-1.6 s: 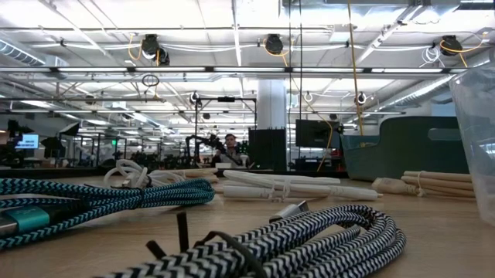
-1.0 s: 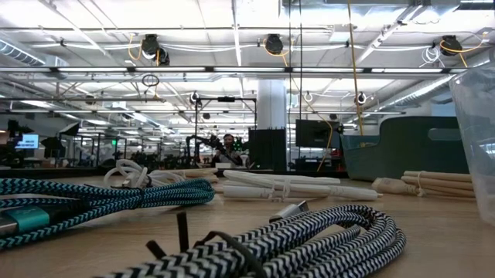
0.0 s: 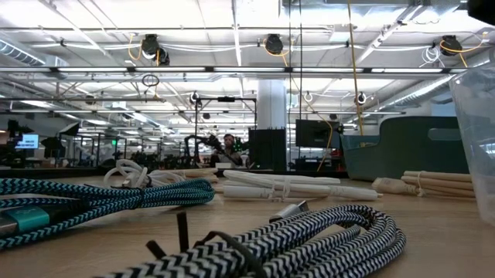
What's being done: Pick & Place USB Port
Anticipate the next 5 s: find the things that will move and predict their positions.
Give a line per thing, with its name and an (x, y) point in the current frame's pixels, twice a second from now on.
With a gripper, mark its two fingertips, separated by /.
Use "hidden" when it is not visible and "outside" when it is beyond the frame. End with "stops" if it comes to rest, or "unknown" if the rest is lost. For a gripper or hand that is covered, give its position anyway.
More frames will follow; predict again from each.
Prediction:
robot's left gripper: outside outside outside outside outside outside outside outside (285, 4)/outside (279, 21)/outside (216, 106)/(236, 87)
robot's right gripper: outside outside outside outside outside outside outside outside outside (306, 0)/(307, 14) outside/(301, 3)

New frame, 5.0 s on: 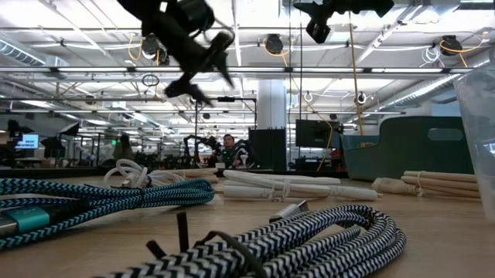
beige coiled cable: (187, 176) (187, 176) (187, 176) (188, 171) (190, 162) (192, 153) (205, 125) (225, 85) (246, 44) (255, 20) (258, 10)
robot's left gripper: (216, 106)/(236, 87) (178, 123)/(191, 117) (163, 154)/(170, 153) (165, 171)/(171, 174) (164, 179)/(170, 183) (166, 178)/(167, 179) (211, 105)/(212, 104) (236, 58)/(237, 57) (235, 58)/(236, 57) (244, 35)/(245, 35) (248, 29)/(248, 28)
robot's right gripper: outside/(301, 3) outside outside/(303, 5) outside/(302, 7) outside/(300, 8) outside/(299, 7) (291, 8)/(294, 23) outside (268, 9)/(278, 24) (278, 7)/(291, 20) outside/(289, 13)

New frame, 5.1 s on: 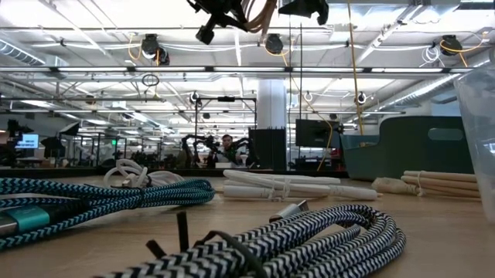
robot's left gripper: (249, 27)/(249, 27) (253, 26)/(253, 25) (239, 13)/(245, 4) outside outside (271, 7)/outside outside outside outside outside outside
robot's right gripper: (278, 1)/(288, 13) outside/(281, 3) outside outside outside outside outside outside outside outside outside

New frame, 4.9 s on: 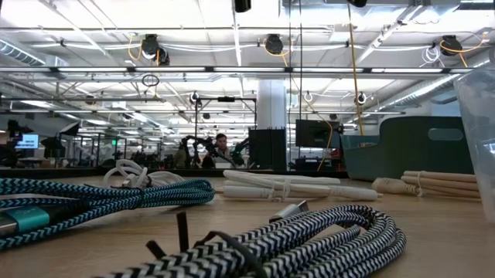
robot's right gripper: outside outside outside outside/(309, 0) outside/(314, 3) outside/(315, 4) outside/(303, 10) outside outside outside outside

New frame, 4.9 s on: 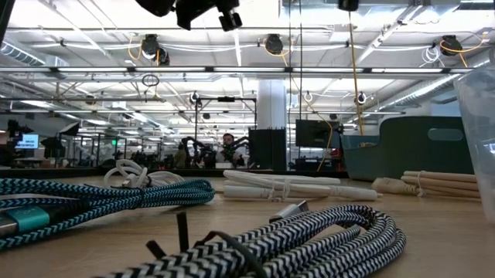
beige coiled cable: hidden (371, 46) (383, 99) (385, 118) (387, 119) (394, 120) (400, 124) (419, 132) hidden hidden hidden
robot's right gripper: outside (383, 34)/(385, 36) (398, 79)/(400, 80) (395, 109)/(397, 110) (402, 100)/(405, 101) (409, 104)/(411, 106) (406, 100)/(409, 102) (428, 111)/(432, 113) (431, 109)/(442, 114) (435, 112)/(454, 119) (431, 121)/(461, 129)

